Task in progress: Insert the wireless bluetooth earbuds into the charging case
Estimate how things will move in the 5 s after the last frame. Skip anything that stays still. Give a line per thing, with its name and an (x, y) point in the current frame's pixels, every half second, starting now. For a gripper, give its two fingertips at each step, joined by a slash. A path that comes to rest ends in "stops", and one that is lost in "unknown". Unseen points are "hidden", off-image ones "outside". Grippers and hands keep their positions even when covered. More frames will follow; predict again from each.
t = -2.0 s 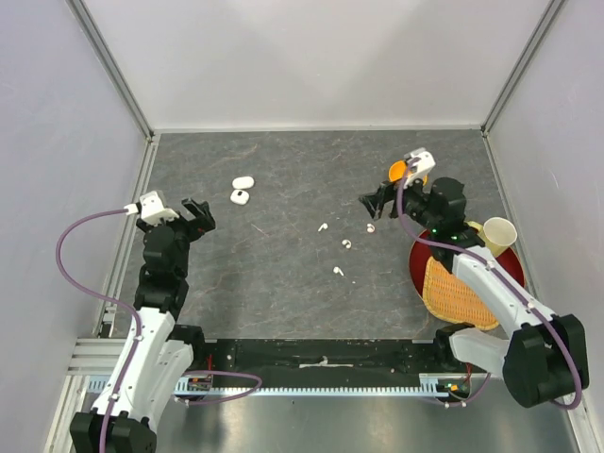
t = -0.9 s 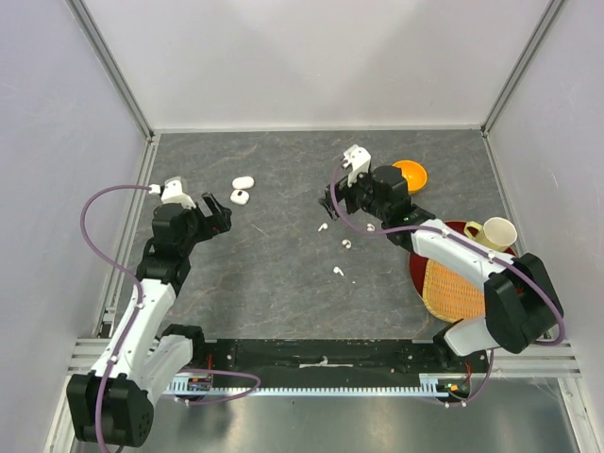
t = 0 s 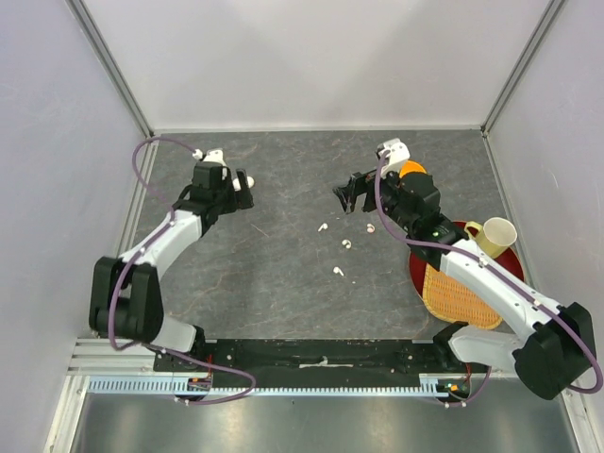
white earbud charging case: hidden (240, 197) (240, 197) (241, 197) (257, 213) hidden hidden (294, 261) stops
robot's left gripper: (223, 203)/(251, 197) (226, 192)/(253, 191) (226, 196)/(252, 199) (236, 196)/(250, 198) (252, 211)/(266, 214) (289, 243)/(302, 253) (286, 255)/(302, 271) (267, 241)/(291, 258) (229, 225)/(260, 228) (204, 234)/(234, 226) (201, 240)/(230, 230)
robot's right gripper: (336, 187)/(364, 176) (345, 185)/(375, 175) (349, 183)/(380, 174) (350, 184)/(381, 175) (361, 179)/(393, 173) (371, 180)/(403, 177) (377, 178)/(407, 180) (360, 194)/(387, 195) (313, 229)/(336, 224) (291, 243)/(314, 236) (284, 252)/(305, 244)

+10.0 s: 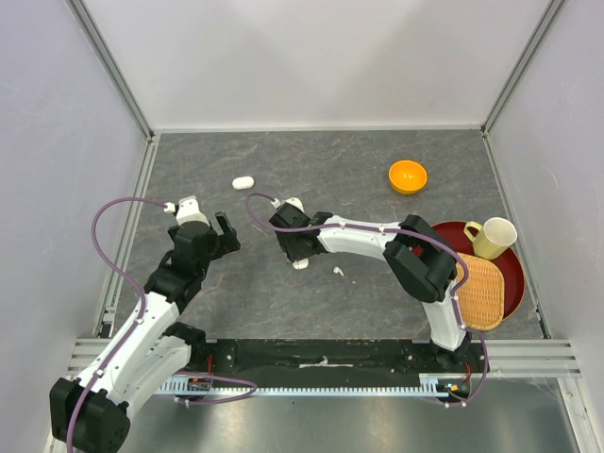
white earbud charging case: (300, 261) (298, 252) (304, 229) (306, 215) stops
robot's left gripper: (203, 240)/(233, 230) (208, 237)/(237, 229) (232, 225)/(257, 228) (272, 235)/(295, 246) (288, 224)/(311, 236) (298, 212)/(319, 222) (300, 212)/(320, 220) (300, 212)/(318, 219) (300, 211)/(319, 218) (301, 212)/(320, 219) (306, 211)/(319, 216)
robot's right gripper: (292, 257)/(307, 252) (291, 251)/(306, 246) (297, 216)/(311, 216) (301, 203)/(313, 208) (302, 204)/(312, 210) (302, 204)/(311, 211) (303, 205)/(311, 212) (303, 205)/(311, 212) (303, 205)/(311, 212) (303, 209)/(312, 215) (303, 212)/(312, 219)

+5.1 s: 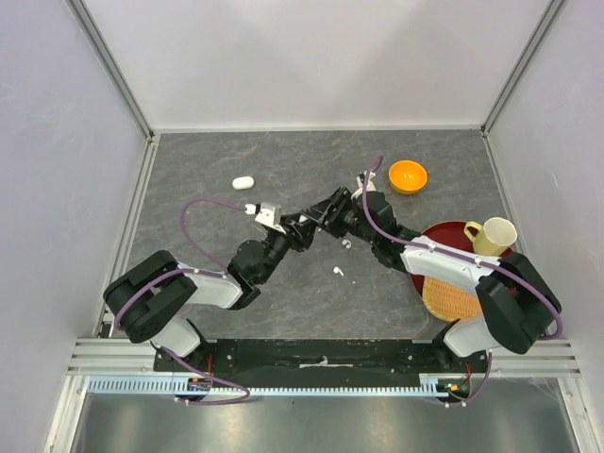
white earbud charging case: (305, 218) (304, 218) (305, 219) (307, 219) (313, 212) (311, 205) (312, 225) (314, 230) stops
robot's left gripper: (307, 212)/(319, 216) (310, 213)/(316, 215) (304, 207)/(309, 210) (315, 216)/(319, 222) (319, 215)/(323, 222) (318, 198)/(323, 205) (318, 223)/(321, 230) (323, 230)/(325, 238) stops
robot's right gripper: (303, 212)/(311, 219) (303, 212)/(311, 218) (318, 198)/(335, 209) (343, 190)/(361, 199) (336, 206)/(351, 215) (337, 190)/(353, 204) (338, 212)/(347, 223) (321, 229)/(326, 243) (314, 229)/(317, 244) stops

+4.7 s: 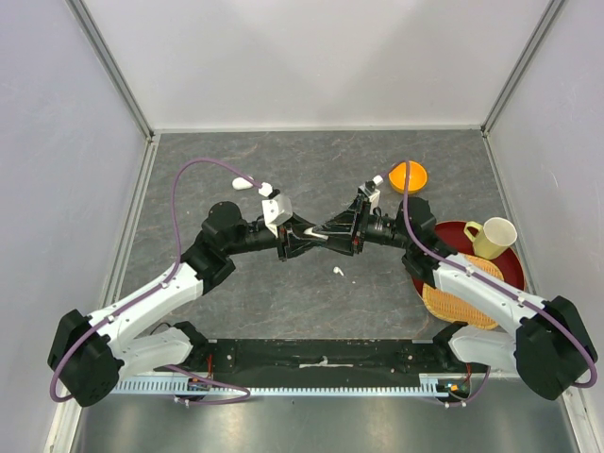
white earbud charging case: (316, 233) (317, 233) (317, 230) (318, 230) (318, 230) (318, 230) (318, 229) (318, 229) (318, 228) (316, 226) (306, 225)
robot's left gripper: (324, 233)/(326, 240) (320, 227)/(326, 244) (300, 223)/(312, 246) (307, 217)/(317, 237) (316, 223)/(322, 240) (319, 224)/(325, 238) (321, 224)/(325, 236) (324, 227)/(326, 234) (323, 223)/(327, 235) (324, 226)/(326, 233) (312, 224)/(315, 231)
robot's right gripper: (314, 230)/(315, 240) (316, 229)/(316, 239) (317, 224)/(316, 235) (318, 225)/(316, 236) (318, 225)/(316, 236) (319, 224)/(316, 236) (319, 224)/(316, 236) (319, 223)/(317, 235) (319, 223)/(317, 235) (319, 222)/(317, 235) (325, 213)/(334, 223)

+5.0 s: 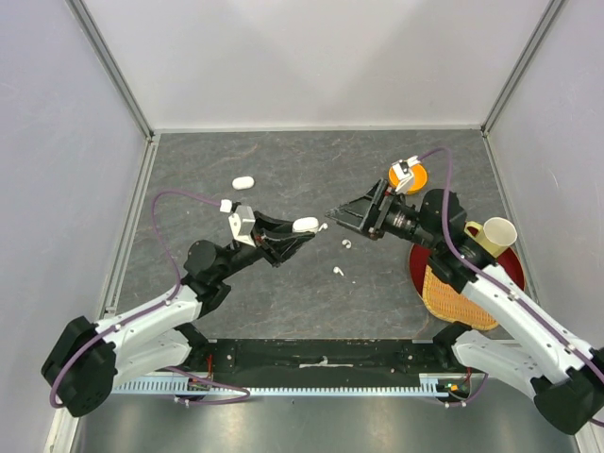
white earbud charging case: (306, 226) (309, 230) (312, 234) (315, 239) (314, 240) (293, 245) (284, 254) (276, 264) (273, 269) stops
robot's left gripper: (310, 225)/(313, 232) (313, 234)/(315, 240) (318, 235)/(320, 243) (320, 240)/(321, 248) (319, 244)/(320, 251) (299, 248)/(301, 256) (287, 260)/(289, 268) (282, 268)/(284, 276) (279, 271)/(281, 278) stops
robot's right gripper: (327, 212)/(337, 220) (328, 230)/(347, 226) (325, 239)/(345, 234) (322, 236)/(342, 232) (320, 227)/(338, 224) (348, 209)/(371, 214) (356, 237)/(381, 236) (347, 259)/(366, 253) (341, 271)/(356, 264) (334, 268)/(348, 261) (332, 271)/(344, 264)

